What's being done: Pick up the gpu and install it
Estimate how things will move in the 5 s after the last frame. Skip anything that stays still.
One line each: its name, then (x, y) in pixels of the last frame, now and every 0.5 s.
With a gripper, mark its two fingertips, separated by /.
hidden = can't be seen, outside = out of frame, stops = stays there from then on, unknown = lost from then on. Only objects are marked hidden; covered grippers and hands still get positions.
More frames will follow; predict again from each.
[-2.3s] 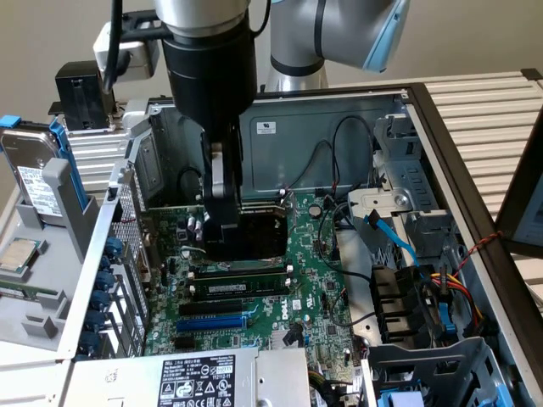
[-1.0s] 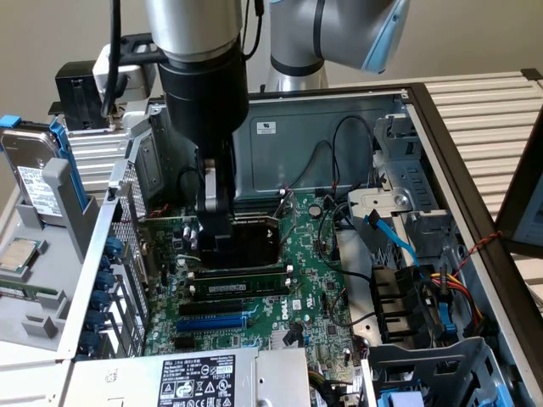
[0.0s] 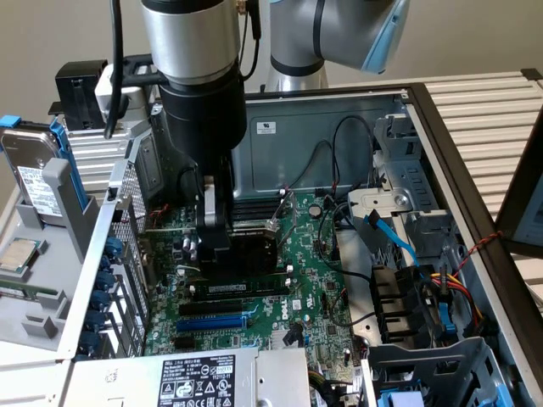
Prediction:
black two-finger gripper: (221, 259)/(222, 245) (221, 259)/(222, 245) (221, 259)/(222, 245) (221, 259)/(222, 245) (221, 260)/(221, 246) (219, 261)/(220, 248) (218, 262)/(219, 249) (217, 263)/(217, 250) (216, 265)/(217, 252) stops

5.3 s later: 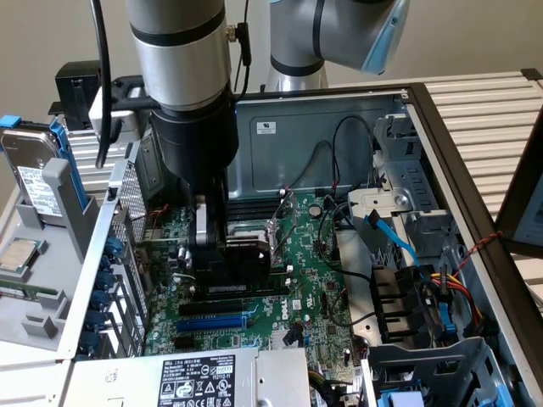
black graphics card: (205, 262) (205, 264) (204, 267) (203, 269) (203, 271) (202, 273) (202, 276) (201, 279) (201, 282) (200, 285) (200, 287)
black two-finger gripper: (215, 270)/(216, 257) (214, 273)/(215, 260) (213, 276)/(214, 262) (213, 278)/(213, 265) (212, 280)/(213, 267) (211, 282)/(212, 269) (211, 285)/(212, 272) (211, 288)/(211, 275) (210, 291)/(211, 278) (210, 294)/(210, 281) (210, 297)/(210, 283)

